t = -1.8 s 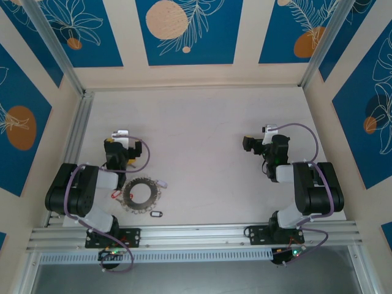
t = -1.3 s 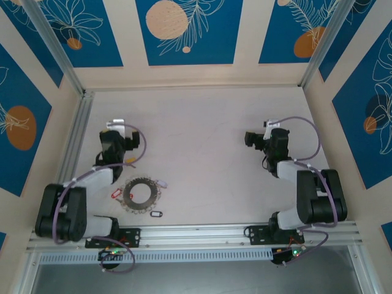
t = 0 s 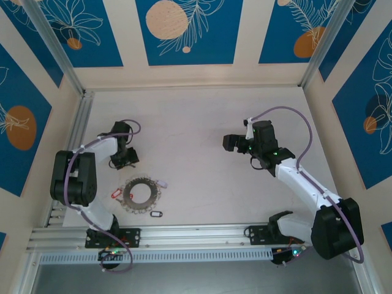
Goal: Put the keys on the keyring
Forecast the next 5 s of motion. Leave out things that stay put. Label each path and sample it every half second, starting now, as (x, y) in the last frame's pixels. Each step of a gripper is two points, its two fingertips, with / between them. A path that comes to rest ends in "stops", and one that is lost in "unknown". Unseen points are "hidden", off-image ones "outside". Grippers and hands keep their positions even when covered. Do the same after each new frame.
key with yellow tag: (131, 162) (130, 162) (145, 160) (148, 160) (148, 160) (148, 160) (156, 160) (179, 166) (194, 175) (197, 176) (197, 176)
robot's left gripper: (125, 165)/(135, 162) (130, 164)/(132, 163) (164, 162)/(164, 162) (164, 154)/(172, 154) (144, 157)/(153, 156) (147, 155)/(151, 155) (154, 155)/(154, 155) (194, 171)/(194, 171) (190, 172)/(203, 174) (145, 181)/(153, 180) (148, 190)/(156, 190)
robot's right gripper: (227, 139)/(246, 139) (230, 133)/(249, 134) (243, 126)/(263, 129) (246, 133)/(265, 138) (239, 138)/(257, 141) (238, 136)/(257, 140) (239, 135)/(257, 139) (241, 136)/(260, 139) (241, 136)/(260, 139) (223, 152)/(240, 153) (217, 155)/(235, 155)

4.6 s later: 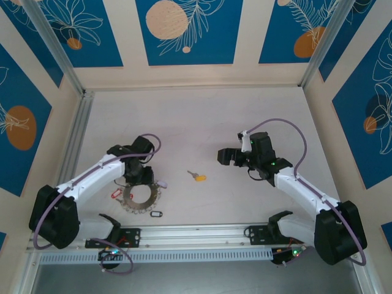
large metal keyring with tags: (140, 194) (140, 194) (139, 194) (139, 193) (143, 191) (162, 189) (181, 187) (183, 185) (181, 184) (179, 183) (172, 182)
robot's left gripper: (142, 182)/(149, 182) (150, 193)/(158, 193) (151, 201)/(156, 202) (152, 200)/(157, 201) (155, 199)/(155, 199) (161, 186)/(161, 186) (174, 173)/(174, 173) (188, 164)/(188, 164) (180, 165)/(180, 165) (167, 172)/(167, 173) (157, 172)/(157, 172)
robot's right gripper: (219, 154)/(237, 154) (217, 155)/(235, 155) (219, 154)/(236, 154) (221, 152)/(239, 152) (224, 149)/(241, 150) (224, 148)/(241, 148) (211, 162)/(219, 152) (201, 164)/(204, 157) (197, 162)/(200, 156) (198, 167)/(206, 165) (196, 176)/(202, 174)

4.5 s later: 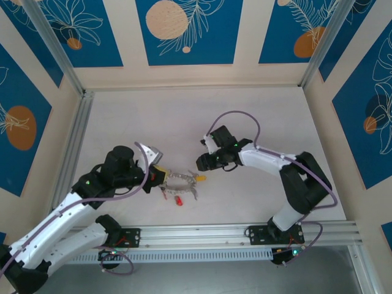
key with yellow tag: (197, 176) (197, 176) (197, 176) (197, 176) (198, 176) (198, 177) (195, 161) (194, 161) stops
large metal keyring with tags: (179, 183) (172, 182) (166, 182) (165, 180) (164, 181) (164, 182) (183, 179) (191, 175) (195, 174) stops
robot's left gripper: (167, 173)/(167, 173) (157, 172)/(157, 172) (156, 173)/(156, 173) (155, 173)/(155, 173) (155, 173)/(155, 173) (157, 174)/(157, 174) (172, 168)/(172, 168) (181, 161)/(181, 161) (184, 162)/(184, 162) stops
robot's right gripper: (198, 166)/(206, 164) (196, 176)/(202, 174) (194, 176)/(199, 175) (195, 177)/(199, 176) (197, 176)/(197, 176) (198, 170)/(198, 170) (195, 157)/(195, 157) (193, 159)/(193, 159) (194, 156)/(194, 156) (192, 157)/(192, 157) (193, 159)/(193, 159)

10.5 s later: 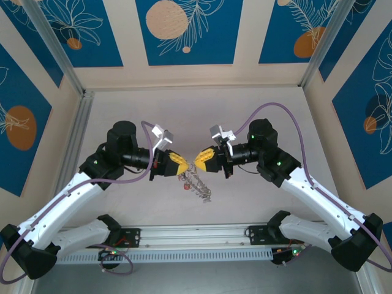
key with yellow tag: (194, 167) (194, 167) (195, 168) (195, 168) (196, 170) (197, 174) (195, 175) (196, 170) stops
robot's left gripper: (188, 167)/(188, 167) (188, 166)/(188, 167) (188, 166)/(188, 166) (189, 165)/(189, 165) (190, 164)/(189, 165) (190, 165)/(190, 165) (191, 162)/(191, 162) stops
robot's right gripper: (195, 163)/(195, 163) (195, 163)/(195, 163) (196, 164)/(196, 164) (195, 165)/(195, 165) (196, 166)/(196, 166) (198, 170)/(198, 170) (195, 176)/(195, 172) (199, 172)/(199, 163) (196, 165)/(197, 157) stops

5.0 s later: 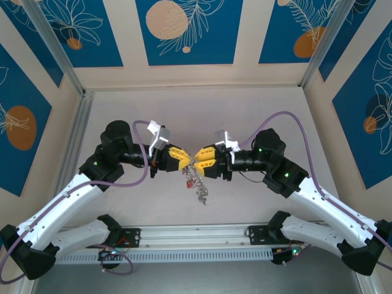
key with yellow tag: (194, 170) (193, 168) (193, 168) (193, 165) (196, 163) (193, 164) (191, 165) stops
large metal keyring with tags: (194, 177) (194, 175) (195, 174) (194, 170) (192, 168) (188, 172) (186, 174) (187, 174) (187, 174) (190, 170) (192, 170)
robot's left gripper: (189, 160)/(189, 160) (189, 160)/(189, 160) (190, 158)/(190, 158) (189, 154)/(189, 161) (182, 151)/(183, 161) (184, 152)/(185, 159) (185, 156)/(185, 158) stops
robot's right gripper: (195, 165)/(195, 158) (192, 161)/(193, 158) (191, 158)/(191, 158) (192, 153)/(192, 153) (191, 153)/(191, 153) (188, 158)/(188, 158) stops

